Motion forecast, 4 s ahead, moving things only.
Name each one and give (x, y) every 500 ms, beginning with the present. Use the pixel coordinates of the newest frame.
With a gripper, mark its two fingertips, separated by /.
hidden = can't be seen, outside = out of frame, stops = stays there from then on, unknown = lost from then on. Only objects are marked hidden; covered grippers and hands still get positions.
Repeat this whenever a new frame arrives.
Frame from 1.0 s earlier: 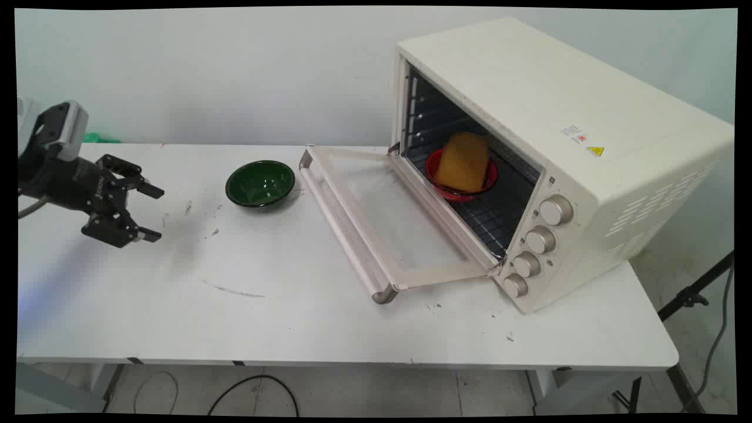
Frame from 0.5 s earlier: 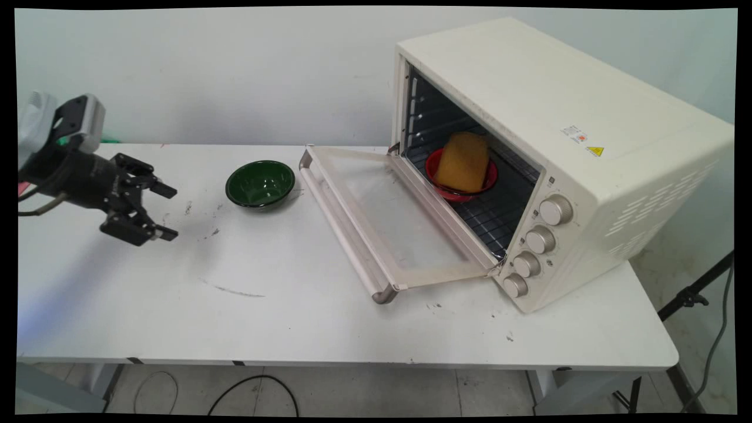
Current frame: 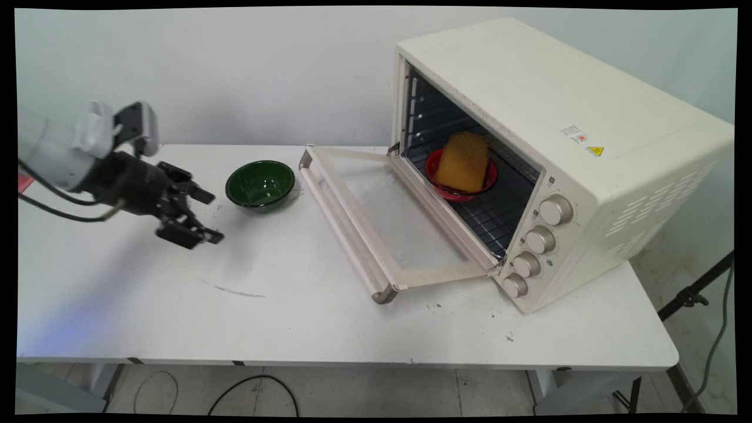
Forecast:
glass oven door with handle: (392, 215) (392, 215) (392, 215) (392, 215) (392, 215) (395, 213) (401, 203) (411, 193) (422, 183)
black robot gripper: (214, 197)/(222, 237) (263, 212)/(273, 237) (297, 225)/(298, 229) (319, 228)/(319, 232) (337, 230)/(337, 233) (349, 227)/(349, 231) (360, 213)/(360, 216) (375, 194)/(375, 197) (391, 174)/(391, 178)

